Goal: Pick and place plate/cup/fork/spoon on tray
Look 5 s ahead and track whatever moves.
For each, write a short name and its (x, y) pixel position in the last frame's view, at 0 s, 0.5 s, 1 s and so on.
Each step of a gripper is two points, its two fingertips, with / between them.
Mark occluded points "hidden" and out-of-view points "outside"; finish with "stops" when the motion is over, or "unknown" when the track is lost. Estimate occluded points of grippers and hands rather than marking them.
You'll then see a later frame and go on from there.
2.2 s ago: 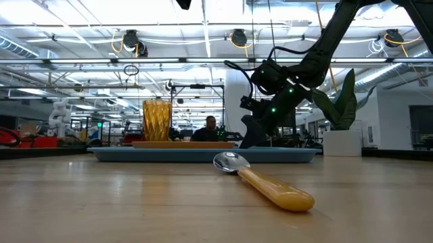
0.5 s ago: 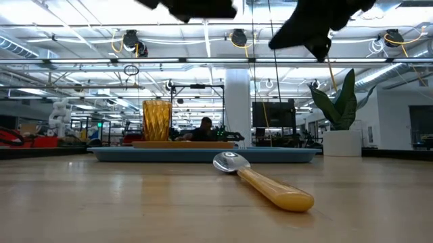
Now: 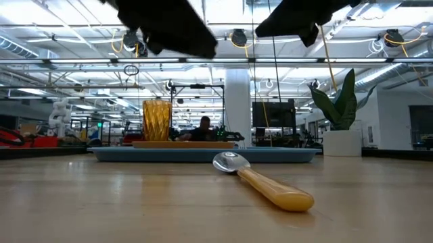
spoon with yellow handle: (265, 182) (265, 182) (265, 182) (289, 177) (326, 169) (326, 169) (326, 169) (326, 169) (326, 169) (329, 168) (315, 149)
robot's left gripper: (212, 59)/(213, 51) (247, 113)/(251, 104) (226, 155)/(230, 157) (246, 169)/(253, 173) (252, 139)/(260, 137) (214, 79)/(216, 77) (152, 79)/(153, 82) (146, 87)/(146, 89) (146, 90)/(147, 91) (148, 88)/(149, 89) (149, 87)/(149, 88)
robot's right gripper: (258, 35)/(258, 35) (256, 37)/(256, 37) (255, 35)/(255, 35) (254, 32)/(254, 32) (265, 18)/(265, 18) (269, 59)/(270, 63) (287, 93)/(293, 97) (285, 138)/(294, 140) (289, 154)/(297, 154) (297, 171)/(302, 170) (299, 170)/(299, 169)

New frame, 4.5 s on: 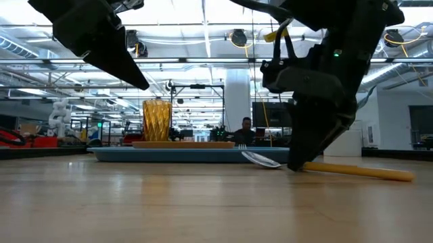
spoon with yellow handle: (329, 168) (315, 149) (301, 130) (286, 132) (270, 134) (261, 139) (264, 145) (268, 149) stops
robot's left gripper: (148, 88)/(149, 89) (149, 87)/(149, 88) (148, 85)/(148, 85) (148, 84)/(148, 85) (154, 81)/(153, 83) (150, 86)/(146, 89) (141, 92)/(136, 97) (141, 91)/(135, 96) (147, 86)/(142, 90) (159, 78)/(156, 82) (156, 30)/(158, 28)
robot's right gripper: (297, 171)/(302, 170) (299, 170)/(299, 169) (273, 130)/(274, 131) (257, 116)/(258, 116) (255, 119)/(256, 119) (257, 136)/(258, 137) (263, 144)/(265, 144) (268, 148)/(270, 148) (269, 152)/(272, 153) (262, 129)/(270, 129) (259, 84)/(262, 85)

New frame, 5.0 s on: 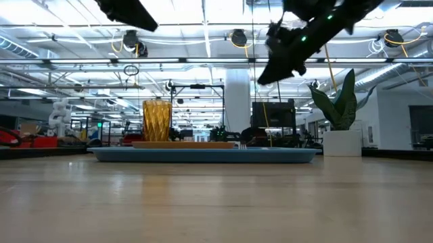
robot's left gripper: (156, 30)/(158, 28) (134, 22)/(133, 17) (126, 54)/(126, 54) (124, 63)/(123, 62) (124, 59)/(124, 59) (126, 59)/(126, 58) (126, 59)/(126, 58) (126, 58)/(126, 58) (124, 57)/(123, 57) (120, 58)/(120, 57) (112, 37)/(111, 37)
robot's right gripper: (259, 84)/(262, 85) (276, 49)/(276, 49) (297, 66)/(297, 66) (307, 82)/(307, 82) (322, 90)/(322, 90) (339, 73)/(339, 73) (343, 69)/(343, 69) (346, 65)/(346, 65) stops

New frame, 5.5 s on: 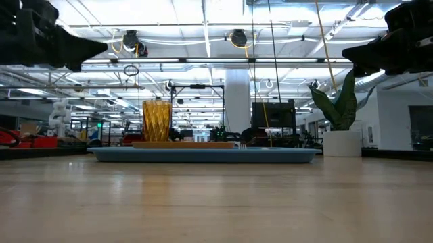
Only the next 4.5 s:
robot's left gripper: (109, 48)/(108, 47) (109, 61)/(109, 61) (110, 61)/(109, 60) stops

